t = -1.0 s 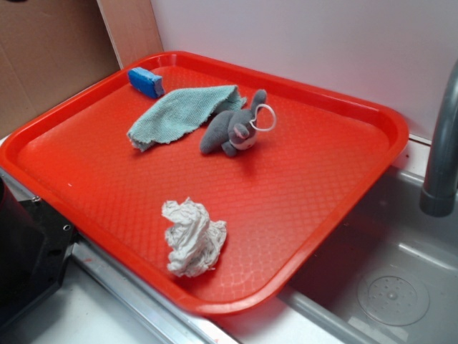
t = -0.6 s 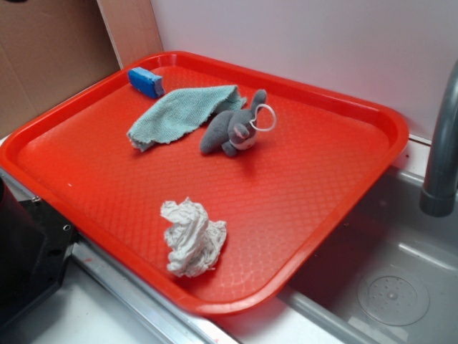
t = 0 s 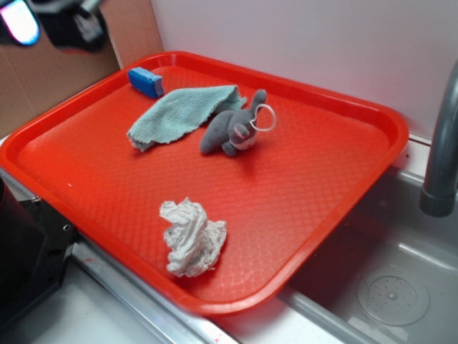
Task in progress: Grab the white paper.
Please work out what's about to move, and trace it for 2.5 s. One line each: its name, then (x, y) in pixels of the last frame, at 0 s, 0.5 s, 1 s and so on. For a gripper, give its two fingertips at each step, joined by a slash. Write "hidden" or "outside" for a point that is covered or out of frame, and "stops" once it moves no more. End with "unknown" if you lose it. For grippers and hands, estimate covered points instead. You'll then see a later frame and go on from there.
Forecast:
crumpled white paper: (193, 238) (193, 238) (193, 238) (193, 238) (175, 207) (128, 125)
robot's right gripper: (37, 45)/(90, 46) (115, 121)/(173, 132) (153, 199)/(214, 215) (186, 252)/(239, 275) (194, 249)/(221, 261) (145, 144)/(163, 148)

